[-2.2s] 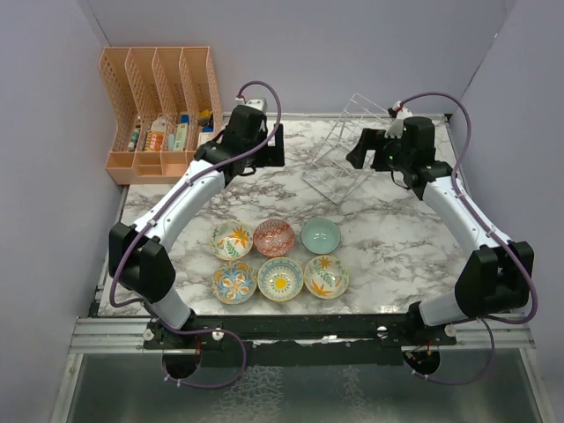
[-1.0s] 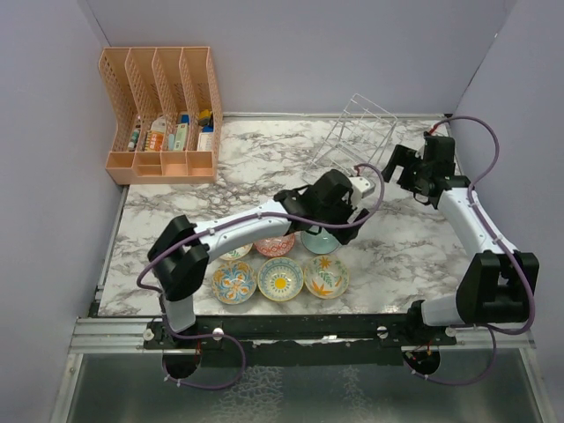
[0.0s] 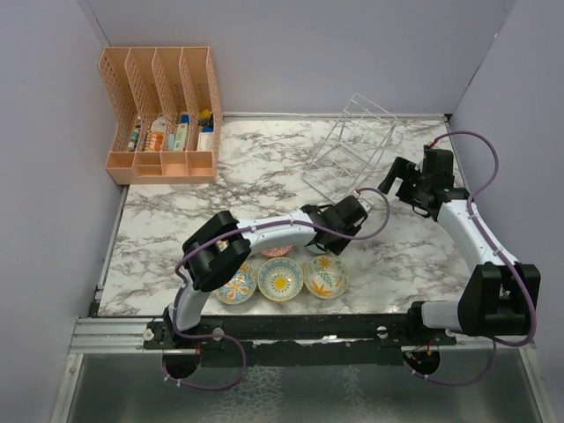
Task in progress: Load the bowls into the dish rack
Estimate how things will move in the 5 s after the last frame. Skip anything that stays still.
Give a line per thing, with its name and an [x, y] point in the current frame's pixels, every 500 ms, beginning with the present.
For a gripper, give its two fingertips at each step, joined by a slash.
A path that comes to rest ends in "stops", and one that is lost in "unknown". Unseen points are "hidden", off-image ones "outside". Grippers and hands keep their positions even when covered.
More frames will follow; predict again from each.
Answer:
pale green bowl: [321, 235] hidden hidden hidden [327, 144] [330, 150] [334, 155] [337, 158] [335, 166] stops
robot's left gripper: [332, 242]/[340, 249] [334, 239]/[336, 240] [352, 179]/[353, 180] [309, 155]/[310, 155] [328, 130]/[329, 130] [331, 143]/[331, 142] [329, 143]/[329, 143] [336, 145]/[336, 145] [333, 155]/[333, 154] [331, 153]/[331, 152] [329, 145]/[329, 144]
robot's right gripper: [380, 187]/[408, 198] [381, 187]/[409, 198] [384, 171]/[411, 183] [382, 151]/[409, 163] [373, 164]/[398, 175] [374, 162]/[400, 172] [372, 164]/[397, 174] [371, 164]/[396, 173] stops

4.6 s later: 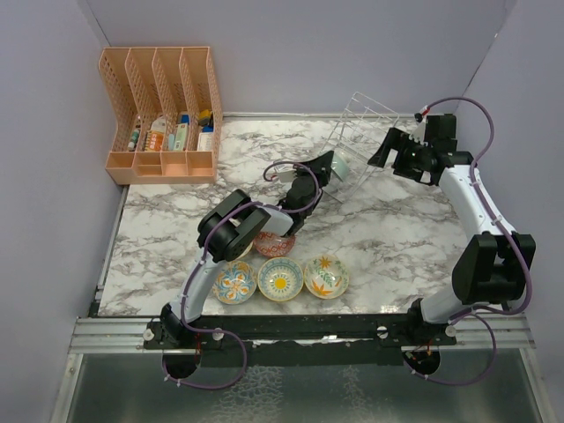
pale green bowl: [337, 166] [335, 162] [332, 158] [325, 150] [320, 143] [316, 144] [315, 149] stops
robot's left gripper: [331, 152]/[331, 151] [328, 144]/[328, 143] [325, 145]/[325, 144] [312, 119]/[312, 118] [323, 130]/[323, 129] [319, 131]/[319, 131] [312, 140]/[312, 139] [313, 145]/[312, 140] [314, 157]/[313, 139] [303, 154]/[305, 136] [289, 165]/[301, 148]
robot's right gripper: [370, 162]/[394, 171] [369, 162]/[392, 171] [366, 165]/[389, 174] [366, 160]/[388, 169] [366, 157]/[388, 166] [367, 156]/[389, 165] [367, 152]/[389, 161] stops

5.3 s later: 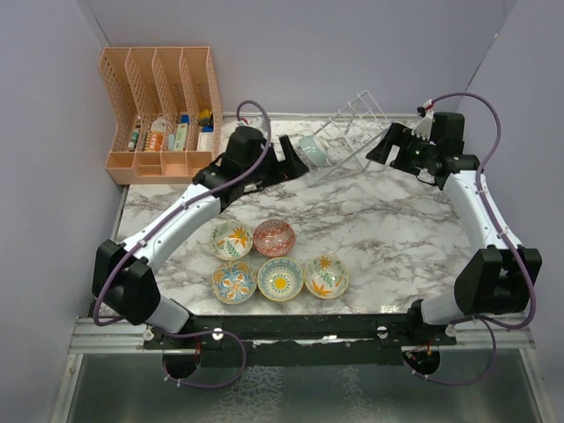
red bowl with blue zigzag exterior: [274, 238] [274, 238] [274, 238] [273, 237] [270, 227] [286, 170] [314, 127] [319, 121] [322, 122] [322, 135] [323, 137]
robot's left gripper: [285, 178]/[309, 171] [269, 239]/[291, 240] [280, 241]/[301, 245] [285, 246]/[297, 249] [290, 242]/[293, 243] [320, 166]/[320, 166] [317, 115]/[317, 115] [316, 111]/[316, 110] [317, 111]/[317, 111] [316, 124]/[316, 124] [317, 126]/[317, 126]
robot's right gripper: [368, 156]/[390, 163] [364, 161]/[385, 170] [364, 162]/[385, 171] [364, 162]/[385, 171] [367, 161]/[388, 170] [372, 147]/[393, 158] [371, 137]/[392, 149] [371, 139]/[393, 149] [371, 140]/[393, 150] stops

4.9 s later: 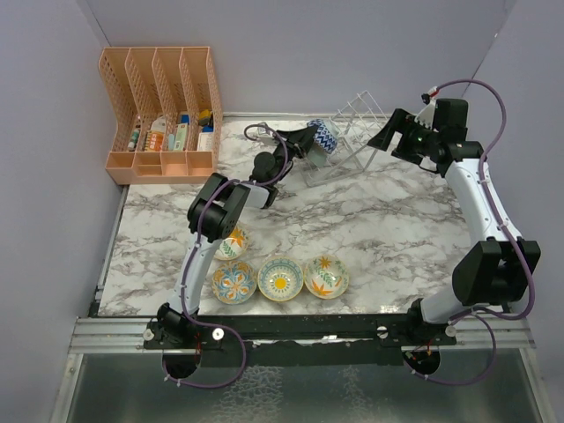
robot's left gripper: [317, 126]/[317, 126] [320, 127]/[320, 127] [321, 130]/[320, 127] [320, 132]/[318, 121] [316, 134]/[318, 115] [314, 131]/[319, 112] [313, 128]/[320, 109] [314, 127]/[322, 108] [313, 127]/[323, 108] [310, 128]/[322, 110] [305, 129]/[317, 110]

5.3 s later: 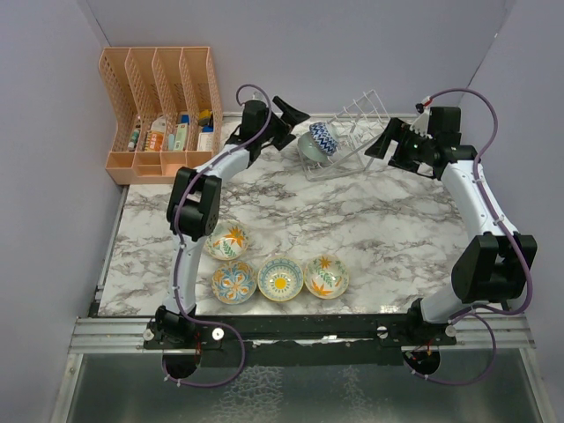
robot's left gripper: [296, 135]/[308, 116] [290, 142]/[303, 123] [297, 140]/[309, 121] [299, 142]/[310, 123] [305, 136]/[317, 117] [308, 138]/[320, 119] [307, 148]/[319, 129] [309, 146]/[321, 128] [309, 140]/[321, 123] [303, 145]/[315, 128] [294, 154]/[309, 138]

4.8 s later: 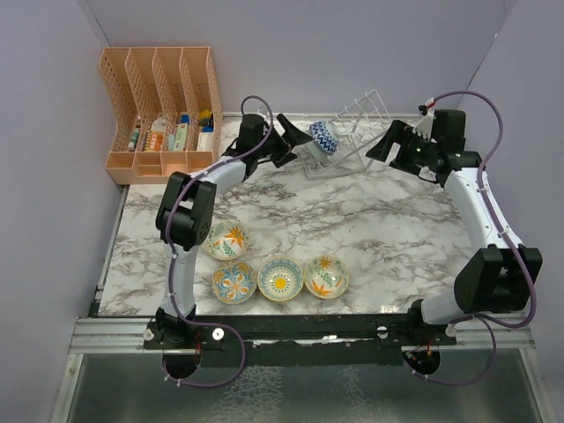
cream bowl with orange flowers: [326, 277] [326, 277] [326, 277] [326, 277] [326, 277] hidden hidden hidden [344, 117] [352, 126] [328, 104]
robot's left gripper: [298, 155]/[311, 138] [281, 174]/[300, 163] [320, 232]/[343, 244] [346, 268]/[363, 289] [330, 285]/[344, 303] [336, 289]/[341, 296] [339, 281]/[340, 284] [341, 241]/[342, 241] [350, 117]/[350, 117] [352, 114]/[352, 114] [324, 93]/[324, 93]
robot's right gripper: [368, 154]/[390, 163] [369, 155]/[391, 165] [371, 154]/[393, 164] [373, 157]/[397, 168] [372, 162]/[396, 173] [373, 157]/[397, 167] [377, 151]/[402, 161] [387, 149]/[412, 161] [391, 148]/[415, 161] [388, 149]/[412, 162] [386, 149]/[409, 162]

